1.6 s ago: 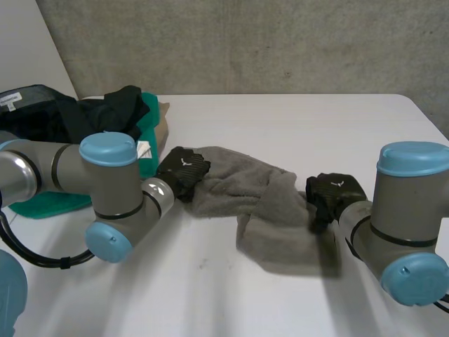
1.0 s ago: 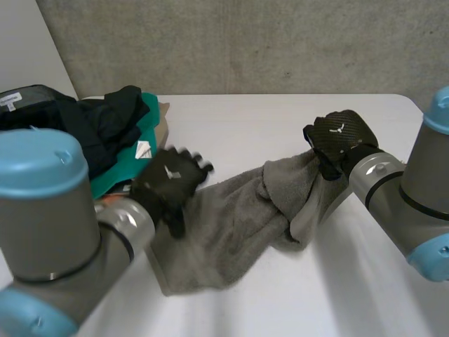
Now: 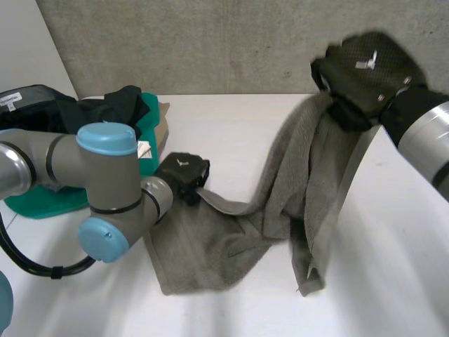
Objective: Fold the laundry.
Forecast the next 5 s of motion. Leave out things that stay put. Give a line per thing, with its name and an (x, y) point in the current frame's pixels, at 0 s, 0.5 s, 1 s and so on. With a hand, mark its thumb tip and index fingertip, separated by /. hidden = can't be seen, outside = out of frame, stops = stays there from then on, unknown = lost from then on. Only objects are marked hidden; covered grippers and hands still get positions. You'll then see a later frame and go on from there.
gray towel: (270, 202) (271, 198) (273, 194) (272, 187) (269, 178) (266, 161) (271, 109) (272, 94) (269, 136) (265, 178) (266, 178)
left robot hand: (193, 201)/(202, 186) (187, 184)/(196, 168) (181, 166)/(190, 150) (173, 147)/(181, 129) (164, 129)/(172, 116) (152, 131)/(159, 118) (145, 62)/(154, 49) (139, 53)/(151, 36) (137, 134)/(151, 108) (135, 215)/(151, 180) (139, 211)/(155, 178)
right robot hand: (338, 121)/(323, 88) (337, 164)/(322, 124) (335, 207)/(322, 160) (332, 247)/(318, 196) (314, 248)/(306, 199) (362, 196)/(358, 178) (409, 89)/(404, 69) (430, 55)/(424, 34) (414, 132)/(407, 111) (398, 209)/(389, 188) (398, 210)/(389, 189)

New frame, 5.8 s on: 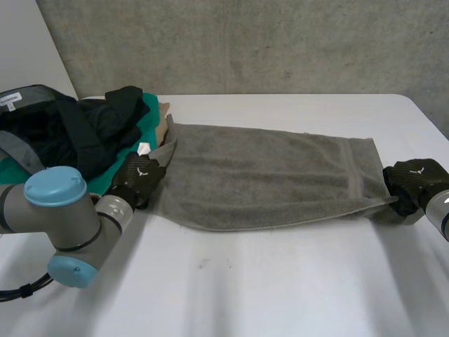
gray towel: (267, 178) (271, 176) (274, 174) (275, 197) (278, 222) (283, 205) (287, 205) (303, 205) (295, 207) (266, 211) (254, 208)
left robot hand: (144, 206)/(163, 174) (145, 197)/(163, 166) (149, 185)/(166, 156) (114, 240)/(133, 214) (134, 221)/(151, 189) (163, 172)/(177, 131) (158, 192)/(176, 134) (149, 191)/(165, 129) (144, 190)/(157, 124) (184, 192)/(202, 125) (169, 204)/(183, 137)
right robot hand: (398, 211)/(389, 190) (397, 211)/(388, 191) (396, 213)/(388, 193) (435, 230)/(418, 209) (432, 211)/(417, 192) (401, 181)/(389, 152) (419, 224)/(397, 178) (379, 184)/(358, 149) (284, 189)/(265, 164) (290, 213)/(260, 161) (266, 205)/(245, 170)

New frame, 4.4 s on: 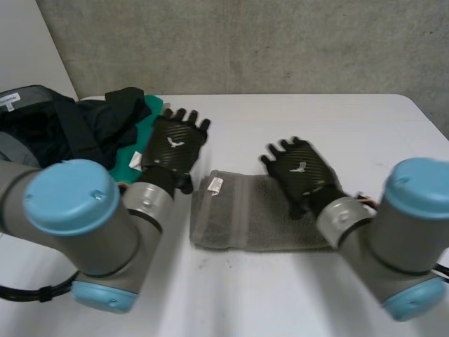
gray towel: (268, 212) (256, 209) (247, 211) (243, 215) (276, 201) (330, 179) (385, 156) (417, 146) stops
left robot hand: (187, 190)/(206, 122) (172, 201)/(187, 134) (194, 206)/(208, 137) (208, 220)/(227, 154) (207, 226)/(232, 161) (210, 219)/(240, 154) (213, 211)/(247, 146) (213, 211)/(248, 147) (212, 209)/(246, 144) (104, 132)/(120, 88) (99, 93)/(109, 65)
right robot hand: (295, 215)/(263, 159) (271, 207)/(248, 168) (274, 212)/(257, 163) (287, 230)/(274, 172) (321, 222)/(310, 174) (371, 194)/(362, 160) (421, 167)/(414, 146) outside outside (366, 117)/(356, 45) (343, 154)/(324, 89)

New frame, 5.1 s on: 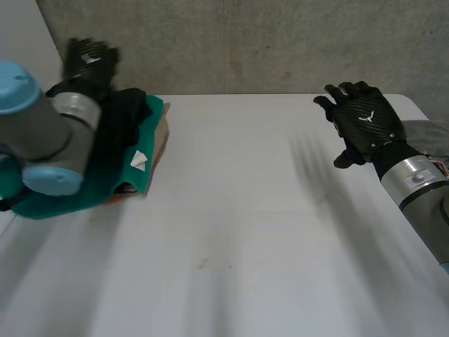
dark navy shorts: (74, 129) (137, 155) (200, 180) (245, 194) (261, 190) (272, 186) (267, 157) (253, 123) (228, 85) (255, 175) (263, 199)
left robot hand: (104, 88)/(114, 63) (124, 118)/(140, 82) (144, 149)/(167, 100) (163, 163)/(187, 114) (182, 151)/(198, 119) (196, 141)/(207, 122) (160, 121)/(173, 97) (133, 102)/(147, 72) outside (157, 89)/(168, 56) (179, 156)/(196, 90)
right robot hand: (337, 164)/(316, 100) (337, 176)/(319, 125) (336, 188)/(321, 150) (332, 198)/(321, 167) (323, 205)/(316, 172) (318, 201)/(313, 168) (354, 134)/(340, 107) (375, 100)/(358, 73) outside (357, 124)/(344, 92) (348, 189)/(329, 131)

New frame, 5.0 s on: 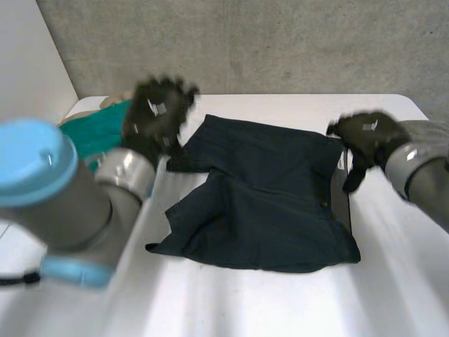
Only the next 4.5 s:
dark navy shorts: (263, 199) (263, 199) (258, 191) (257, 198) (256, 201) (257, 199) (269, 211) (283, 208) (286, 183) (286, 185)
left robot hand: (179, 156)/(196, 90) (172, 263)/(189, 216) (165, 228)/(177, 200) (157, 229)/(176, 184) (170, 268)/(190, 222) (180, 281)/(197, 245) (175, 265)/(194, 234) (184, 209)/(201, 180) (203, 152)/(216, 116) (198, 197)/(219, 137)
right robot hand: (348, 189)/(329, 131) (342, 274)/(317, 220) (344, 239)/(326, 209) (349, 239)/(329, 209) (352, 240)/(331, 210) (353, 241)/(332, 211) (368, 246)/(347, 218) (375, 214)/(358, 189) (369, 172)/(355, 147) (379, 205)/(362, 174)

